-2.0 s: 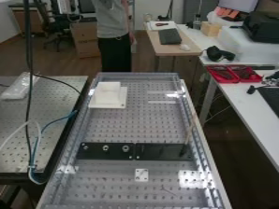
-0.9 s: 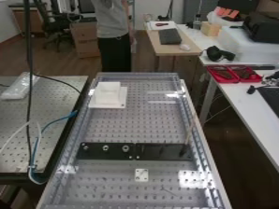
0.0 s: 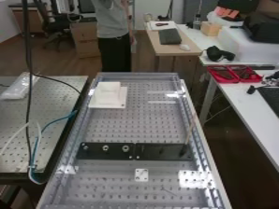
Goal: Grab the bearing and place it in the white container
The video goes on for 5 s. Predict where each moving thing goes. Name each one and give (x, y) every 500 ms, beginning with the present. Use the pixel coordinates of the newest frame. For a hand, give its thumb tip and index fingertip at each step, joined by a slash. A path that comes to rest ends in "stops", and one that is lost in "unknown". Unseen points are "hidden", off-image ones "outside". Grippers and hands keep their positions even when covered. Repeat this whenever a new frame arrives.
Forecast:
five-fingered robot hand: outside outside outside (145, 3)/(172, 1) (141, 10)/(170, 5) (133, 29)/(164, 24) (125, 59)/(156, 59) (119, 87)/(149, 91) (117, 108)/(144, 116) (118, 126)/(134, 134) (118, 134)/(132, 139)
human hand, black glove on the left: outside outside outside outside outside outside (129, 6)/(135, 9) (128, 13)/(135, 16) (129, 18)/(136, 22) (130, 23)/(136, 26) (130, 28)/(136, 30)

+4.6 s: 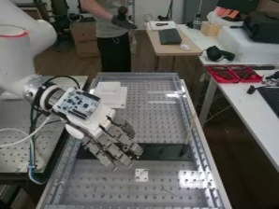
five-fingered robot hand: (118, 129)/(133, 136) (118, 135)/(132, 140) (119, 141)/(131, 143) (121, 144)/(132, 144) (122, 146)/(132, 146) (123, 148)/(132, 147) stops
human hand, black glove on the left: (130, 24)/(136, 27) (130, 28)/(136, 31) (131, 33)/(136, 34) (131, 34)/(137, 36) stops

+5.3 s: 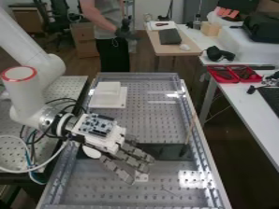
five-fingered robot hand: (123, 149)/(130, 147) (123, 118)/(130, 117) (124, 88)/(131, 87) (124, 58)/(132, 56) (123, 61)/(130, 60) (121, 65)/(128, 63) (120, 70)/(126, 69) (115, 80)/(121, 79) (112, 86)/(119, 85) (110, 85)/(120, 81) (110, 73)/(124, 68)
human hand, black glove on the left: (132, 36)/(136, 37) (132, 25)/(137, 26) (132, 15)/(137, 15) (132, 5)/(138, 4) (129, 9)/(135, 9) (127, 13)/(133, 14) (126, 17)/(131, 18) (121, 20)/(126, 21) (121, 21)/(126, 23) (122, 12)/(128, 14) (122, 7)/(129, 9)
human hand, bare on the right: outside outside outside (129, 41)/(131, 44) (129, 40)/(131, 44) (129, 40)/(131, 44) (129, 40)/(130, 43) (129, 40)/(130, 43) (129, 40)/(130, 43) (138, 34)/(142, 36) (146, 31)/(153, 32)

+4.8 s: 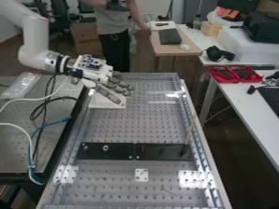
five-fingered robot hand: (109, 84)/(122, 79) (110, 57)/(127, 52) (112, 30)/(133, 24) (113, 25)/(138, 20) (113, 35)/(142, 32) (114, 45)/(145, 44) (115, 49)/(147, 48) (116, 51)/(148, 50) (119, 46)/(150, 44) (122, 36)/(153, 32) (125, 27)/(156, 21)
human hand, bare on the right: (143, 30)/(150, 32) (151, 33)/(158, 33) (158, 35)/(167, 34) (165, 39)/(175, 37) (172, 42)/(182, 41) (178, 46)/(189, 45) (180, 46)/(190, 45) (180, 44)/(190, 43) (175, 43)/(185, 43) (167, 41)/(175, 42) (158, 39)/(166, 41)

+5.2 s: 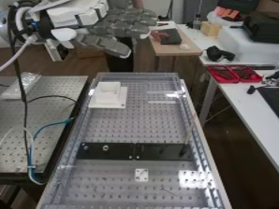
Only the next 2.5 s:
five-fingered robot hand: (126, 23)/(157, 16) (126, 25)/(156, 18) (125, 27)/(154, 21) (124, 28)/(153, 23) (127, 26)/(157, 20) (124, 21)/(154, 15)
human hand, bare on the right: (155, 39)/(163, 41) (154, 36)/(162, 38) (153, 34)/(162, 35) (151, 31)/(160, 32) outside (136, 40)/(139, 45)

